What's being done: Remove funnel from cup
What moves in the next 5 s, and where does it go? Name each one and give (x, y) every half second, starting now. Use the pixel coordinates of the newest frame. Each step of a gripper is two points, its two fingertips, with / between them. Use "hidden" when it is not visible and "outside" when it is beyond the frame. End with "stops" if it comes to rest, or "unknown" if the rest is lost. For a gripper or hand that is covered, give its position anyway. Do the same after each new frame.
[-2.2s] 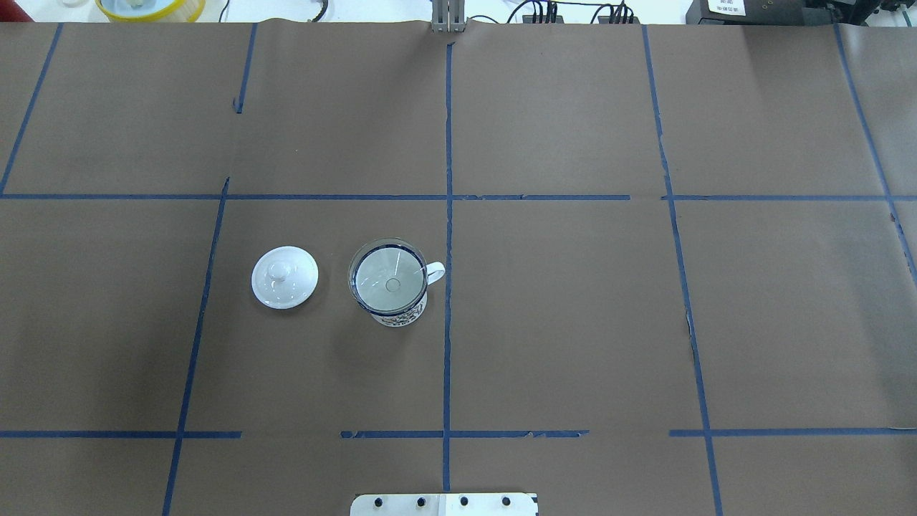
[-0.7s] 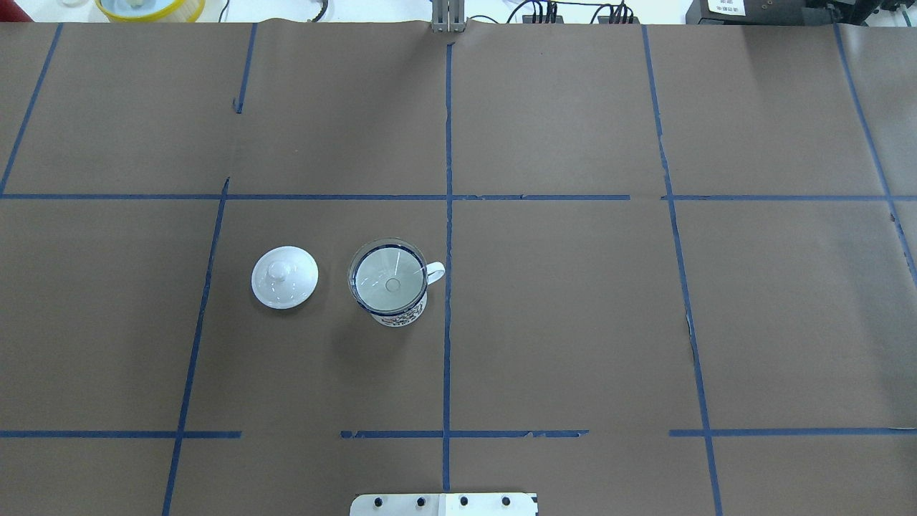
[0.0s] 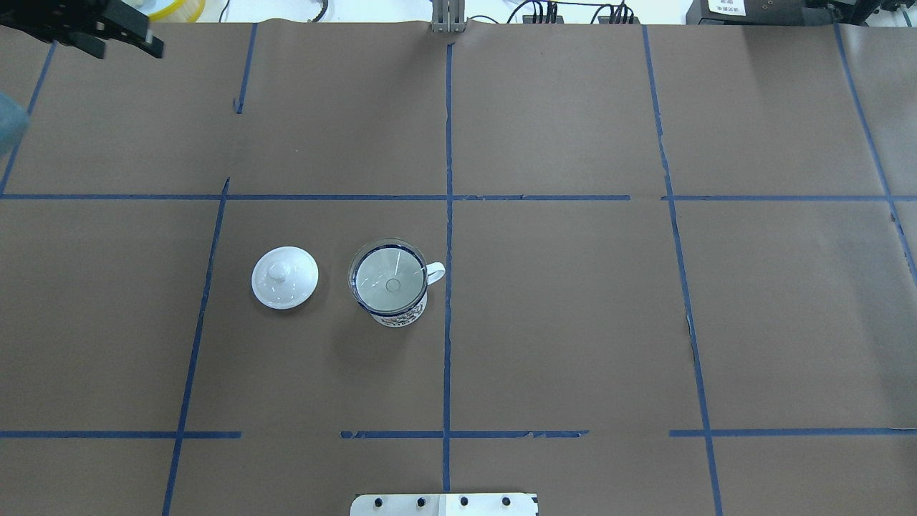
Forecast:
clear glass funnel: (388, 278) (388, 278) (388, 278) (388, 278) (388, 278) (388, 278) (388, 276) (383, 258) (375, 197) (366, 128) (341, 94)
robot's left gripper: (94, 47)/(148, 49) (267, 146)/(326, 136) (353, 212)/(415, 199) (386, 241)/(445, 228) (395, 265)/(453, 254) (400, 267)/(448, 259) (421, 265)/(425, 265) (422, 260)/(424, 259) (410, 180)/(413, 179) (380, 86)/(381, 84) (327, 42)/(327, 40)

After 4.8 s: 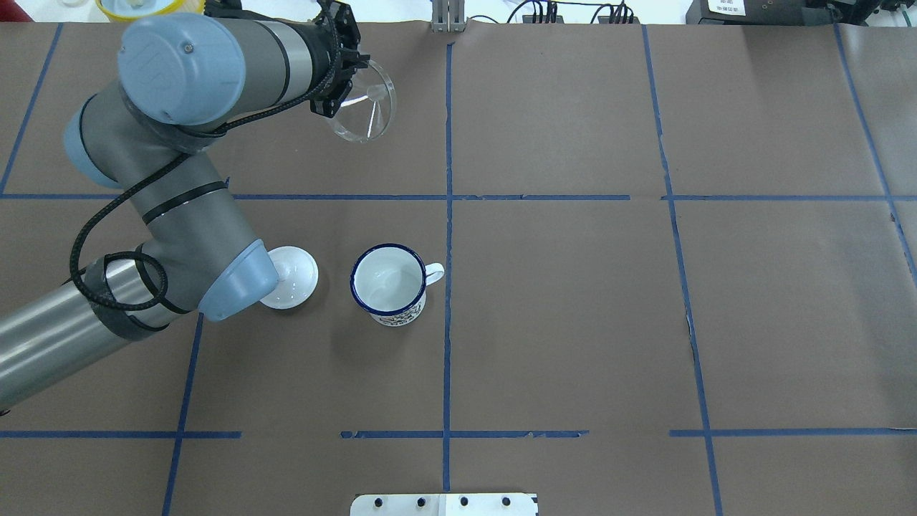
clear glass funnel: (360, 102) (314, 87) (303, 108) stops
robot's left gripper: (346, 46)/(346, 44) (306, 54)/(306, 52) (294, 77)/(294, 75) (295, 86)/(295, 82) (304, 82)/(300, 33) (292, 91)/(316, 35) (254, 125)/(312, 98) (279, 170)/(338, 155) (267, 233)/(323, 224) (250, 257)/(306, 252) (253, 268)/(307, 264)

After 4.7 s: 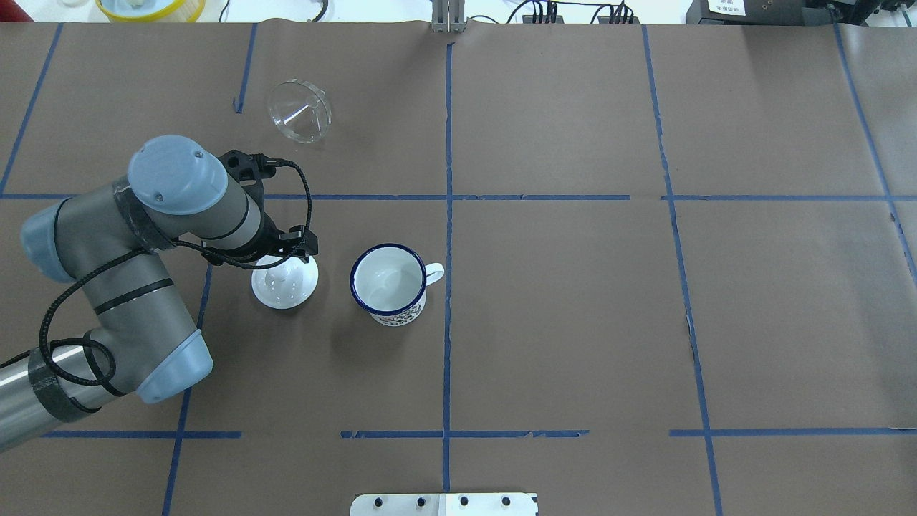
white lid with knob: (284, 277) (284, 277) (289, 274) (300, 269) (310, 264) (372, 258) (387, 263) (386, 268) (384, 273) stops
robot's left gripper: (251, 263)/(305, 258) (255, 269)/(306, 265) (274, 269)/(294, 268) (274, 265)/(295, 263) (308, 249)/(332, 246) (369, 246)/(392, 240) (372, 256)/(395, 250) (374, 263)/(396, 258) stops

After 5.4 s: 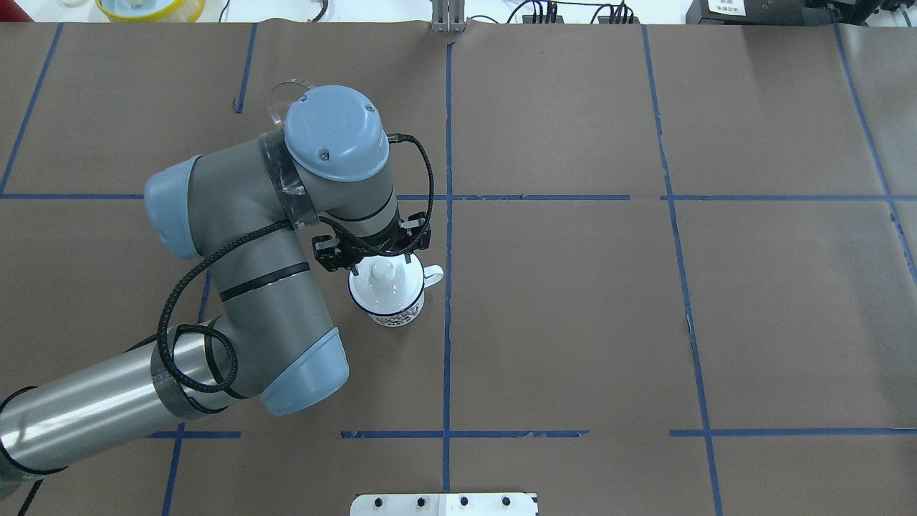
robot's left gripper: (353, 268)/(409, 256) (267, 212)/(333, 211) (62, 138)/(125, 150) outside outside stops

